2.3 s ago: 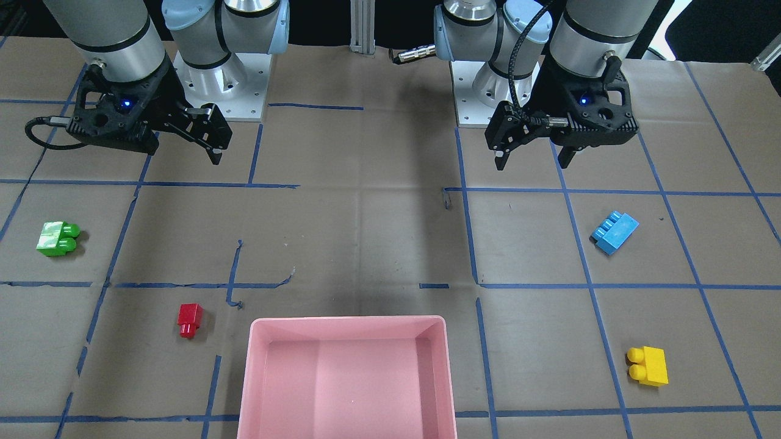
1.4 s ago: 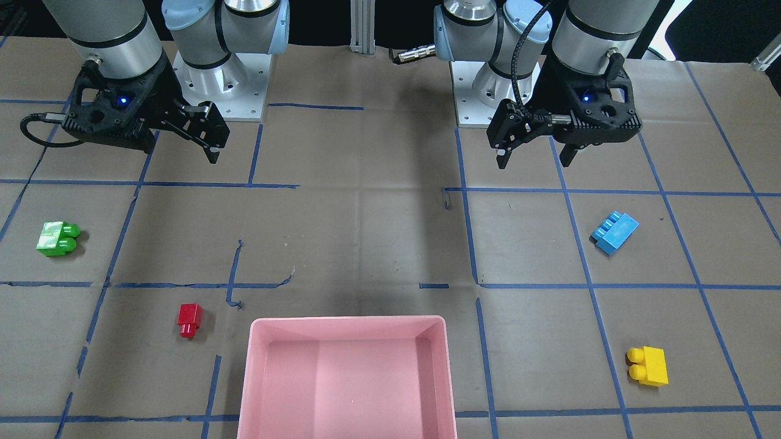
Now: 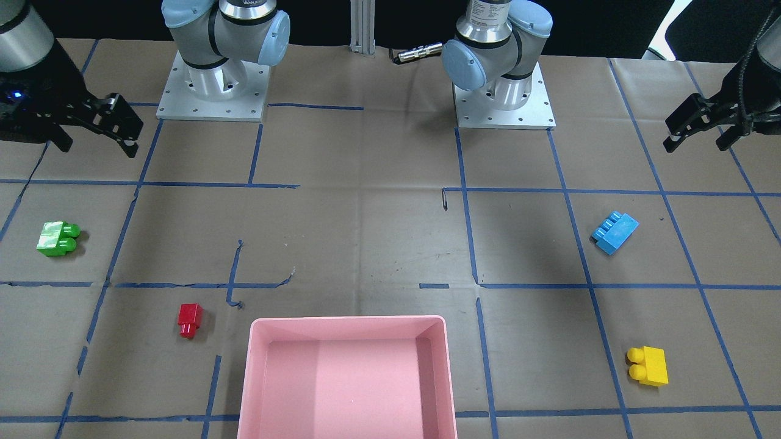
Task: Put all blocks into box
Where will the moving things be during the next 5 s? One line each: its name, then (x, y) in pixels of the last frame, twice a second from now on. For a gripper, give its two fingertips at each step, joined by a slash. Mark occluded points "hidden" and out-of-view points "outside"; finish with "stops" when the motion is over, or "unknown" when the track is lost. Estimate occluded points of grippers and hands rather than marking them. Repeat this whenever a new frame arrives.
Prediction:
green block: (57, 239) (57, 239) (57, 239) (57, 239) (57, 239) (57, 239) (53, 239) (47, 239) (34, 229) (112, 254) (241, 300)
blue block: (615, 232) (615, 232) (615, 232) (615, 232) (615, 232) (615, 232) (615, 232) (615, 233) (614, 235) (629, 237) (653, 239)
robot's left gripper: (712, 151)/(664, 152) (718, 148)/(670, 139) (705, 163)/(661, 133) (674, 186)/(640, 151) (655, 218)/(623, 186) (647, 245)/(616, 215) (631, 256)/(601, 227) (624, 258)/(595, 229) (620, 257)/(593, 230) (618, 255)/(598, 236) (651, 256)/(626, 239)
robot's right gripper: (135, 154)/(74, 148) (68, 169)/(12, 162) (80, 187)/(29, 183) (71, 213)/(22, 213) (70, 229)/(25, 228) (78, 233)/(34, 231) (79, 235)/(38, 234) (73, 236)/(44, 235) (57, 225)/(24, 225) (91, 231)/(52, 235) (257, 282)/(220, 296)

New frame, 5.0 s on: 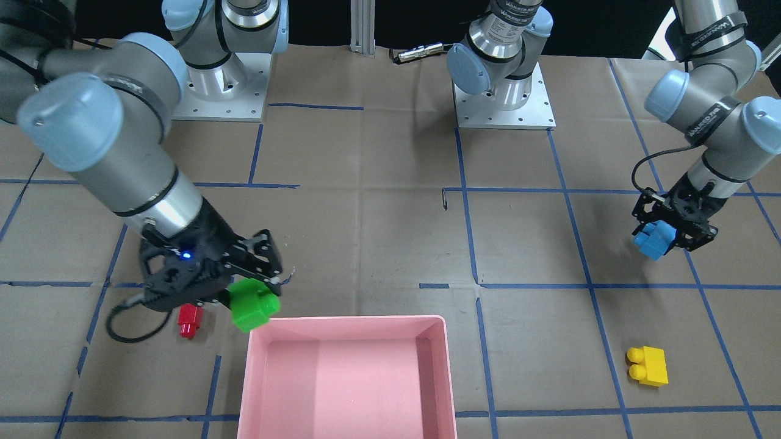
green block: (253, 304) (325, 354) (354, 375) (355, 377) (355, 378) (355, 378) (355, 378) (347, 375) stops
blue block: (655, 239) (712, 212) (709, 220) (668, 251) (582, 293) (456, 346) (404, 372) (407, 382) stops
robot's left gripper: (656, 255)/(631, 238) (720, 226)/(686, 211) (739, 209)/(702, 199) (694, 241)/(657, 236) (616, 325)/(574, 322) (476, 368)/(432, 366) (419, 388)/(379, 387) (408, 395)/(365, 395) (420, 389)/(360, 390) (493, 342)/(423, 344) (636, 307)/(569, 303)
robot's right gripper: (272, 289)/(235, 303) (368, 350)/(333, 368) (379, 355)/(328, 380) (346, 336)/(291, 361) (217, 282)/(157, 295) (199, 294)/(147, 298) (206, 320)/(158, 323) (209, 320)/(164, 321) (200, 318)/(174, 318) (188, 313)/(169, 314) (186, 305)/(165, 307)

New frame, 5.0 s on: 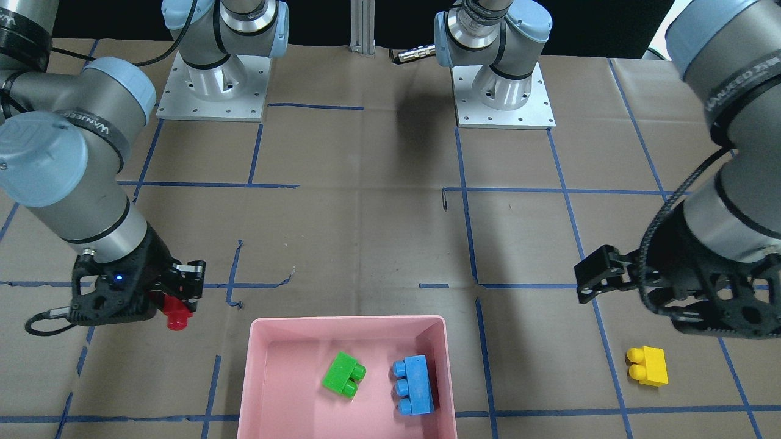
red block: (176, 311) (254, 360) (331, 409) (320, 425) (304, 435) stops
yellow block: (648, 366) (648, 366) (648, 366) (648, 366) (648, 366) (649, 369) (649, 371) (692, 368) (653, 362) (571, 354) (465, 370)
robot's left gripper: (643, 305)/(576, 300) (718, 305)/(657, 293) (726, 347)/(673, 337) (693, 382)/(644, 371) (668, 386)/(624, 374) (661, 372)/(618, 359) (655, 372)/(626, 363) (695, 377)/(661, 367) (734, 338)/(693, 328) (637, 340)/(594, 336) (472, 352)/(429, 356)
robot's right gripper: (192, 306)/(171, 308) (296, 373)/(273, 379) (354, 404)/(330, 412) (367, 386)/(309, 404) (311, 320)/(250, 332) (258, 189)/(195, 194) (256, 115)/(196, 118) (257, 105)/(198, 108) (254, 107)/(196, 110) (235, 114)/(177, 114) (222, 116)/(163, 114)

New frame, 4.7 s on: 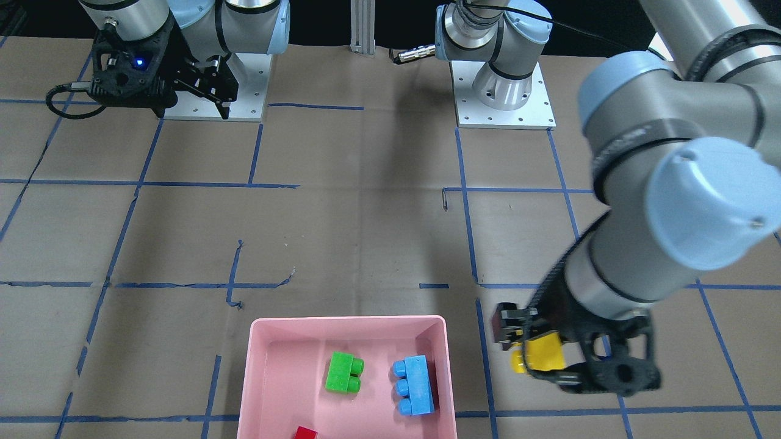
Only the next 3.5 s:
yellow block: (539, 351) (418, 383) (392, 410) (381, 413) (379, 418) (384, 426) stops
robot's left gripper: (571, 343)/(527, 343) (436, 367)/(394, 372) (408, 399)/(370, 403) (418, 391)/(361, 397) (472, 320)/(408, 320) (536, 206)/(478, 203) (544, 169)/(487, 165) (551, 160)/(492, 156)

